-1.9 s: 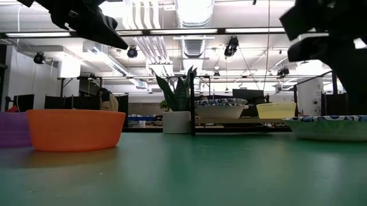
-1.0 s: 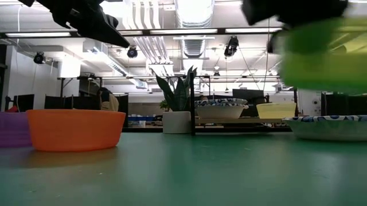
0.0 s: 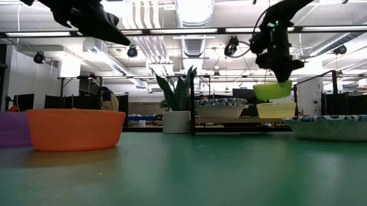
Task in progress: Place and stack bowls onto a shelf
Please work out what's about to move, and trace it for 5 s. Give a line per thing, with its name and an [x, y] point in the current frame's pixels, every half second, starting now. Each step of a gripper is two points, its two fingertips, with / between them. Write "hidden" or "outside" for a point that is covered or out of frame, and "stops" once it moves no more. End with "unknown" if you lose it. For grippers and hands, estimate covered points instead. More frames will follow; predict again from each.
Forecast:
green plastic bowl: [272, 90] [273, 97] [274, 103] [275, 109] stops
patterned paper bowl: hidden hidden hidden hidden hidden hidden hidden hidden [129, 76] [196, 46] [216, 59]
robot's left gripper: [128, 44]/[128, 44] [129, 42]/[129, 42] [130, 41]/[130, 41] [131, 41]/[131, 41] [102, 92]/[102, 92] [85, 112]/[87, 112] [83, 122]/[87, 124] [90, 111]/[90, 111] [131, 52]/[131, 52] [195, 26]/[195, 26] [217, 48]/[217, 48]
robot's right gripper: [283, 87]/[283, 87] [280, 93]/[283, 93] [263, 82]/[265, 83] [229, 44]/[228, 45] [245, 43]/[244, 44] [247, 46]/[246, 47] [248, 48]/[247, 49] [251, 53]/[250, 54] [258, 54]/[257, 55] [274, 33]/[273, 35] [283, 26]/[281, 27]

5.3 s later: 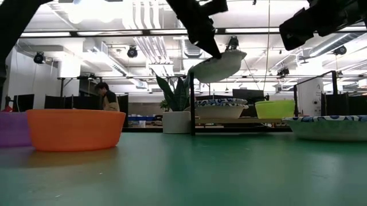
patterned paper bowl: [217, 66] [218, 73] [217, 81] [221, 88] [220, 95] [220, 95] [220, 95] [220, 95] [220, 98] [220, 100] [221, 104]
robot's left gripper: [219, 58]/[219, 58] [219, 66]/[219, 66] [215, 69]/[216, 71] [215, 69]/[217, 71] [209, 66]/[213, 69] [199, 33]/[201, 32] [177, 20]/[178, 17] [158, 12]/[160, 5] [158, 16]/[159, 9] [159, 19]/[160, 12] [158, 19]/[160, 13]
robot's right gripper: [283, 25]/[281, 27] [282, 25]/[281, 27] [282, 26]/[281, 27] [282, 26]/[281, 27] [282, 26]/[280, 27] [268, 41]/[267, 42] [251, 50]/[251, 51] [228, 59]/[228, 59] [217, 87]/[218, 88] [210, 78]/[210, 78] [212, 84]/[212, 84]

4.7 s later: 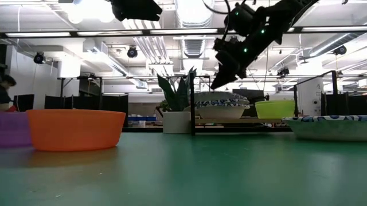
orange plastic bowl: [76, 130] [76, 130] [76, 130] [76, 130] [76, 130] [98, 129] [119, 129] [132, 129] stops
robot's left gripper: [158, 19]/[160, 13] [156, 23]/[158, 17] [147, 36]/[149, 31] [126, 75]/[120, 68] [109, 122]/[101, 122] [148, 119]/[149, 121] [165, 72]/[165, 70] [148, 1]/outside [123, 3]/outside [116, 2]/outside [117, 5]/outside
robot's right gripper: [211, 88]/[212, 88] [213, 75]/[213, 75] [216, 64]/[216, 64] [229, 56]/[229, 58] [247, 52]/[245, 54] [240, 53]/[239, 54] [207, 58]/[208, 59] [177, 76]/[177, 77] [159, 71]/[162, 74] [145, 106]/[150, 107] [145, 114]/[151, 114]

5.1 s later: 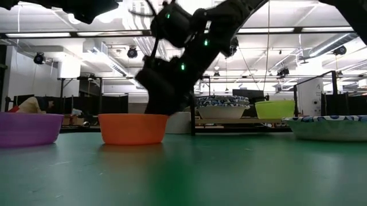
orange plastic bowl: [132, 129] [144, 120] [171, 78] [218, 43] [249, 67] [269, 92] [274, 98] [274, 98] [273, 101] [272, 105] [272, 105]
robot's left gripper: [117, 5]/outside [117, 5]/outside [117, 5]/outside [117, 5]/outside [117, 5]/outside [117, 5]/outside [117, 5]/outside [117, 5]/outside [120, 8]/[113, 0] [122, 8]/[116, 1] [126, 20]/[123, 15]
robot's right gripper: [146, 121]/[151, 121] [148, 126]/[149, 126] [175, 80]/[175, 80] [217, 41]/[217, 41] [263, 75]/[263, 75] [280, 92]/[280, 92] [281, 92]/[282, 92] [277, 86]/[282, 86] [281, 86]/[281, 86] [282, 92]/[282, 92] [261, 72]/[261, 72]

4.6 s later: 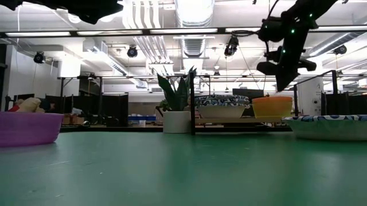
patterned paper bowl: [335, 128] [335, 128] [335, 128] [335, 128] [335, 128] [335, 128] [334, 127] [307, 113] [248, 54] [229, 57] [224, 82]
robot's left gripper: [122, 8]/[116, 1] [128, 25]/[125, 21] [120, 61]/[118, 56] [119, 63]/[117, 58] [130, 39]/[128, 35] [134, 18]/[132, 14] [136, 25]/[133, 22] [136, 26]/[133, 23] [135, 28]/[132, 26] stops
robot's right gripper: [280, 90]/[280, 90] [255, 67]/[255, 67] [253, 49]/[253, 49] [248, 41]/[250, 48] [288, 91]/[297, 93] [289, 120]/[297, 115] [292, 124]/[295, 122] [276, 100]/[276, 100] [240, 26]/[240, 26] [227, 43]/[227, 43] [220, 70]/[220, 70]

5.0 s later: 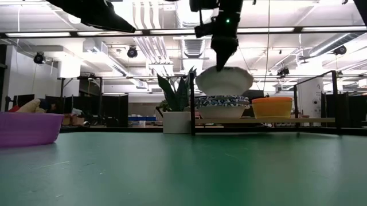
patterned paper bowl: [224, 82] [223, 85] [221, 88] [222, 90] [222, 92] [222, 94] [222, 96] [221, 101] stops
robot's left gripper: [134, 30]/[131, 28] [134, 30]/[131, 28] [134, 30]/[131, 28] [134, 30]/[131, 28] [134, 30]/[131, 28] [134, 31]/[131, 28] [134, 30]/[131, 28] [134, 30]/[131, 28] [134, 30]/[132, 26] [137, 50]/[137, 44] [84, 84]/[90, 78]
robot's right gripper: [220, 70]/[220, 70] [217, 71]/[217, 71] [216, 72]/[217, 70] [215, 72]/[217, 70] [215, 67]/[217, 66] [220, 66]/[221, 66] [222, 78]/[222, 78] [221, 88]/[221, 88] [227, 70]/[227, 70] [247, 61]/[247, 61] [261, 33]/[261, 33]

